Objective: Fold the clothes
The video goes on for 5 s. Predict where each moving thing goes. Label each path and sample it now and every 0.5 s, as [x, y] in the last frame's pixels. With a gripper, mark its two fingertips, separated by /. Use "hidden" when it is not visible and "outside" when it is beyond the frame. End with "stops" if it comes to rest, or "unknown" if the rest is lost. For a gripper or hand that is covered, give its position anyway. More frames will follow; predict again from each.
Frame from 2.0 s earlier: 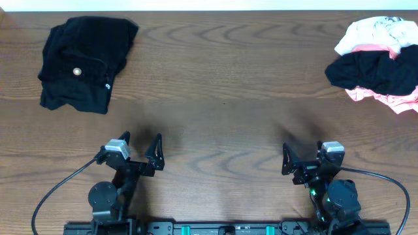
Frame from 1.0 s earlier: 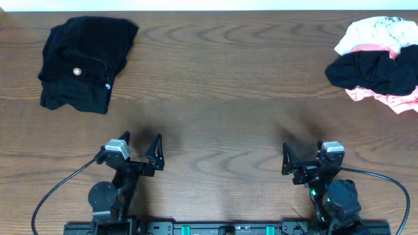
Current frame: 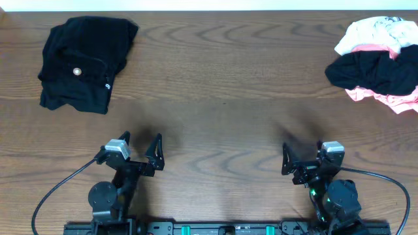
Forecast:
black t-shirt: [376, 70] [376, 70] [376, 70] [376, 70] [376, 70] [376, 70] [381, 63] [330, 57] [231, 77] [212, 115] [212, 115]
robot's right gripper: [286, 144]/[317, 142] [303, 132]/[337, 137] [340, 90]/[377, 103] [381, 71]/[417, 86] [396, 67]/outside [395, 82]/[396, 82] outside [337, 25]/[337, 25] [286, 47]/[324, 40] [259, 76]/[287, 68] [219, 103]/[239, 95]

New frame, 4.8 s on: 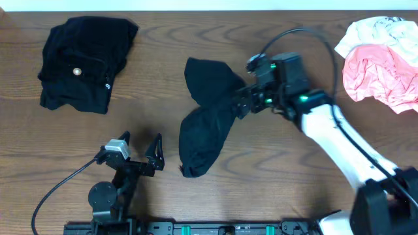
black t-shirt: [212, 115] [212, 115] [212, 115] [212, 114] [253, 54] [234, 60] [222, 65] [238, 63] [191, 70] [224, 99] [236, 105]
robot's right gripper: [229, 98]/[250, 88] [215, 106]/[233, 105] [224, 105]/[231, 106] [228, 96]/[228, 96] [273, 22]/[273, 22] [259, 19]/[259, 19] [293, 15]/[293, 15] [259, 10]/[259, 10] [226, 27]/[226, 27] [283, 30]/[325, 31] [246, 88]/[272, 85]

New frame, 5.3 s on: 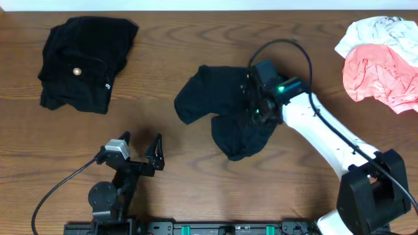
black t-shirt: [236, 105] [236, 105] [236, 105] [236, 104] [241, 102] [248, 101] stops
robot's left gripper: [129, 133]/[159, 139] [129, 133]/[159, 139] [129, 133]/[159, 139] [129, 133]/[159, 139] [129, 133]/[159, 139] [129, 133]/[159, 139] [129, 133]/[159, 139] [138, 133]/[166, 141] [167, 105]/[194, 118] [197, 88]/[221, 106] [204, 103]/[226, 118]
robot's right gripper: [239, 125]/[258, 123] [234, 149]/[248, 149] [233, 160]/[246, 160] [253, 155]/[253, 155] [286, 131]/[286, 131] [316, 131]/[316, 131] [320, 132]/[320, 132] [319, 130]/[319, 130] stops

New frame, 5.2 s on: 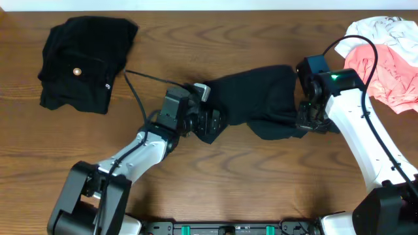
black t-shirt: [251, 103] [251, 103] [251, 103] [251, 103] [251, 103] [241, 93] [238, 91] [236, 94] stops
robot's left gripper: [204, 107]/[227, 116] [214, 112]/[236, 113] [217, 110]/[234, 110] [222, 111]/[229, 111] [229, 98]/[230, 98] [201, 45]/[202, 45] [182, 43]/[183, 43] [153, 47]/[180, 41] [165, 89]/[165, 89] [191, 112]/[194, 112] [189, 113]/[198, 115]
robot's right gripper: [317, 128]/[317, 128] [317, 128]/[317, 128] [317, 129]/[317, 129] [317, 129]/[317, 129] [317, 130]/[317, 130] [318, 131]/[318, 131] [333, 132]/[333, 132] [324, 113]/[355, 122] [296, 113]/[306, 115] [281, 130]/[289, 132] [284, 133]/[291, 135]

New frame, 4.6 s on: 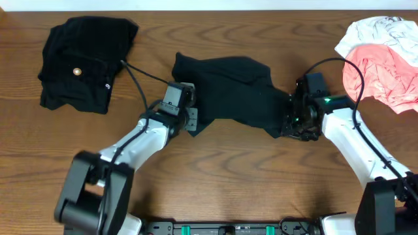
black t-shirt: [236, 95] [236, 95] [236, 96] [236, 101] [237, 117] stops
robot's left gripper: [191, 113]/[195, 113] [190, 114]/[195, 116] [190, 116]/[194, 117] [189, 123]/[190, 123] [181, 139]/[182, 139] [182, 136]/[183, 136] stops
robot's right gripper: [281, 132]/[290, 134] [284, 133]/[291, 135] [285, 130]/[288, 131] [288, 139]/[288, 139] [297, 160]/[297, 160] [279, 76]/[292, 78] [261, 86]/[273, 87] [254, 90]/[266, 91] [260, 90]/[268, 91] [259, 92]/[266, 93] [259, 77]/[259, 77]

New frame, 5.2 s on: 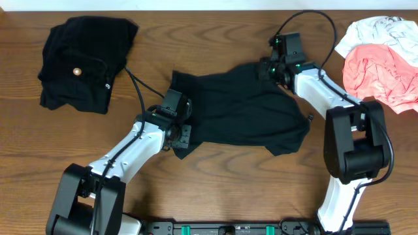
black t-shirt: [239, 112] [244, 104] [250, 97] [250, 97] [250, 97] [250, 97] [249, 97] [248, 104] [246, 120] stops
robot's left gripper: [183, 136]/[183, 136] [182, 137]/[183, 138] [182, 135]/[182, 135] [191, 115]/[198, 117] [199, 127]/[206, 130] [199, 125]/[206, 128] [199, 129]/[206, 132] [196, 143]/[198, 143] [190, 155]/[191, 155] [180, 99]/[183, 100] [184, 82]/[203, 87]
robot's right gripper: [263, 67]/[263, 67] [276, 53]/[276, 53] [272, 41]/[296, 49] [294, 78]/[294, 78] [291, 129]/[291, 129] [290, 133]/[290, 133] [290, 135]/[290, 135] [292, 147]/[292, 147] [294, 167]/[294, 167] [292, 101]/[292, 101] [277, 81]/[289, 83]

